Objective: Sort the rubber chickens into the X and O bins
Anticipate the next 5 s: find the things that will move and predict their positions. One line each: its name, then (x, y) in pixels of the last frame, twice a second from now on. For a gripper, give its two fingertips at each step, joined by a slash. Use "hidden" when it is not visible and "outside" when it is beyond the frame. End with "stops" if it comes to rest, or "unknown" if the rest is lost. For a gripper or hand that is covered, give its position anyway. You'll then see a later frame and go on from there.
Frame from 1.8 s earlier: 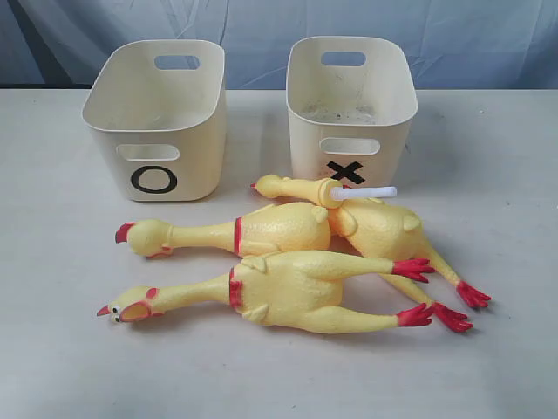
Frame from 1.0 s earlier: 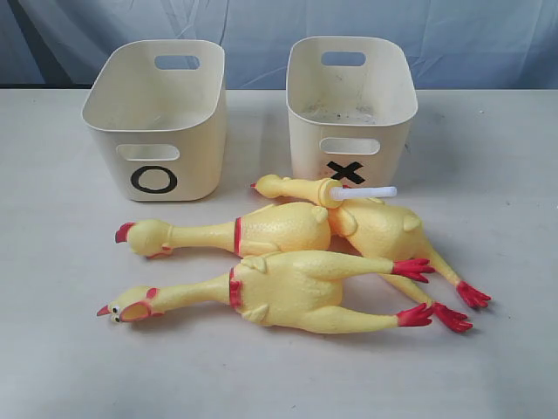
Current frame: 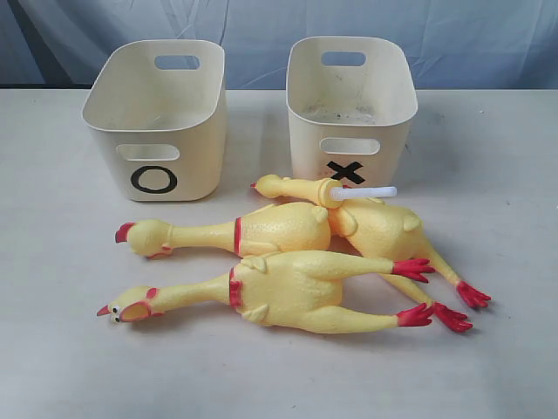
open-beaked rubber chicken: (277, 293) (277, 293) (277, 293) (277, 293) (277, 293) (277, 293) (276, 291) (278, 336) (281, 381) (282, 379) (282, 386)
black robot gripper: outside outside outside outside (113, 220)/(113, 213) (208, 312)/(236, 280) (257, 339)/(294, 299) (258, 350)/(292, 308) (238, 360)/(282, 324) (238, 364)/(283, 351) (275, 385)/(299, 378)

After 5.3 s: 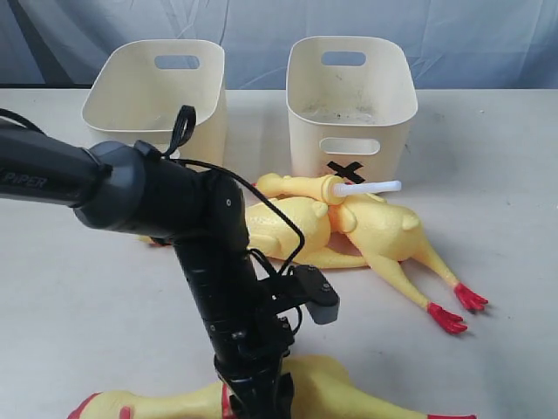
open-beaked rubber chicken: (282, 401) (231, 210) (157, 77) (122, 51) (87, 24) (79, 21) (97, 43) (133, 55) (218, 71) (186, 66) (177, 58)
cream bin marked O: (159, 120) (159, 120) (159, 120) (143, 102) (128, 85) (119, 75) (105, 86) (121, 108) (205, 122) (169, 126) (162, 126)
black robot gripper: (263, 417)/(284, 409) (231, 251)/(251, 203) (172, 116)/(176, 87) outside outside outside (139, 29)/(128, 18) (162, 56)/(152, 33) (233, 80)/(243, 49) (202, 69)/(217, 36) (181, 33)/(202, 10)

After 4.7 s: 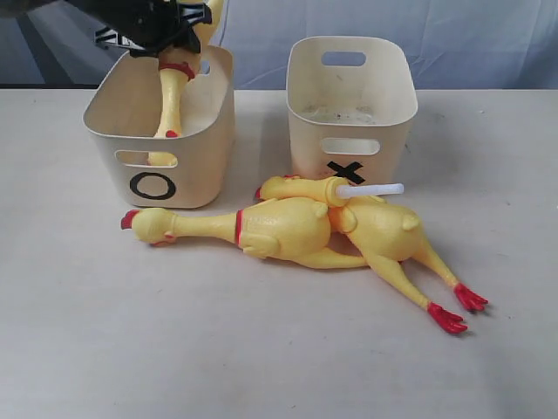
open-beaked rubber chicken: (181, 59) (174, 58) (165, 56) (158, 56) (159, 56) (160, 56) (162, 56) (163, 56) (163, 56) (158, 56) (156, 56)
red-collared rubber chicken: (255, 230) (255, 230) (255, 230) (255, 232) (235, 207) (185, 140) (135, 72) (117, 53) (120, 65) (120, 100) (120, 113)
chicken head with white tube: (320, 189) (320, 189) (320, 189) (319, 191) (316, 193) (309, 195) (303, 196) stops
black robot gripper: (198, 48)/(210, 15) (169, 22)/(196, 7) (193, 69)/(218, 53) (263, 196)/(277, 163) (257, 217)/(274, 187) (205, 147)/(221, 119) (153, 77)/(168, 51) (144, 60)/(158, 36) (166, 79)/(177, 56) (197, 85)/(201, 46) (266, 119)/(268, 77)

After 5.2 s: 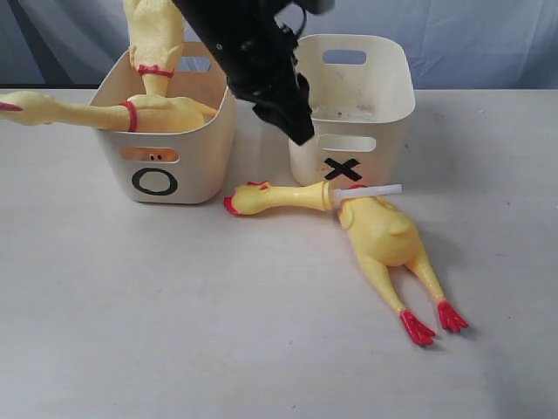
chicken head with white tube: (300, 196) (300, 196) (295, 200) (298, 172) (329, 107) (360, 75) (365, 113) (367, 118) stops
headless rubber chicken body: (394, 251) (394, 251) (394, 251) (394, 251) (394, 251) (394, 251) (394, 251) (394, 251) (394, 251) (390, 203) (384, 122)
cream bin marked X: (348, 112) (348, 112) (351, 109) (363, 108) (370, 108) (369, 109) (364, 111) stops
black robot gripper: (303, 141)/(306, 100) (279, 209)/(294, 185) (293, 219)/(299, 193) (304, 187)/(307, 165) (341, 130)/(338, 107) (377, 107)/(372, 78) (394, 118)/(397, 95) (422, 151)/(427, 138) (396, 243)/(410, 223) (385, 236)/(399, 209) (383, 163)/(391, 129)

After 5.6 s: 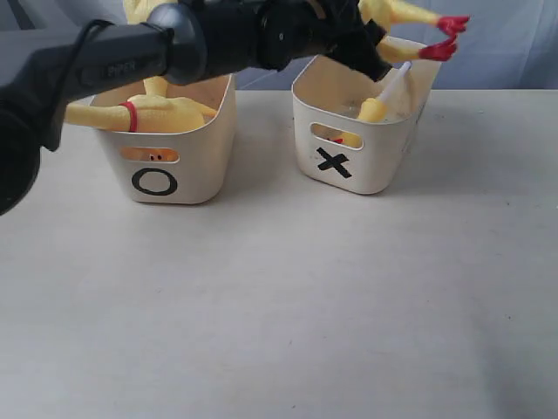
chicken head with white tube: (367, 118) (364, 113) (362, 109) (357, 109) (349, 115) (332, 103) (326, 99) (335, 106) (344, 113) (338, 147) (337, 149)
headless rubber chicken body: (377, 24) (369, 52) (361, 80) (355, 99) (352, 105) (331, 105) (325, 106) (341, 109) (357, 112) (341, 147) (335, 146)
cream bin marked X: (364, 111) (362, 107) (359, 103) (353, 105) (344, 113) (324, 99) (317, 93) (330, 100) (344, 107) (340, 147) (337, 148)
black robot gripper: (382, 75)/(381, 33) (346, 104)/(353, 29) (311, 133)/(325, 26) (290, 149)/(304, 42) (290, 148)/(295, 87) (276, 162)/(278, 109) (278, 172)/(278, 126) (304, 177)/(303, 136) (330, 182)/(328, 147) (328, 213)/(327, 178) (330, 154)/(308, 125)

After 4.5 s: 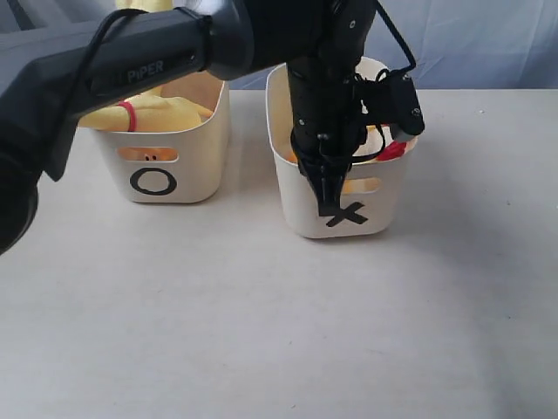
black robot gripper: (329, 214)/(327, 179) (330, 159)/(310, 130) (315, 131)/(281, 104) (283, 153)/(253, 125) (251, 174)/(225, 147) (161, 116)/(149, 93) (45, 112)/(35, 63) outside outside outside outside

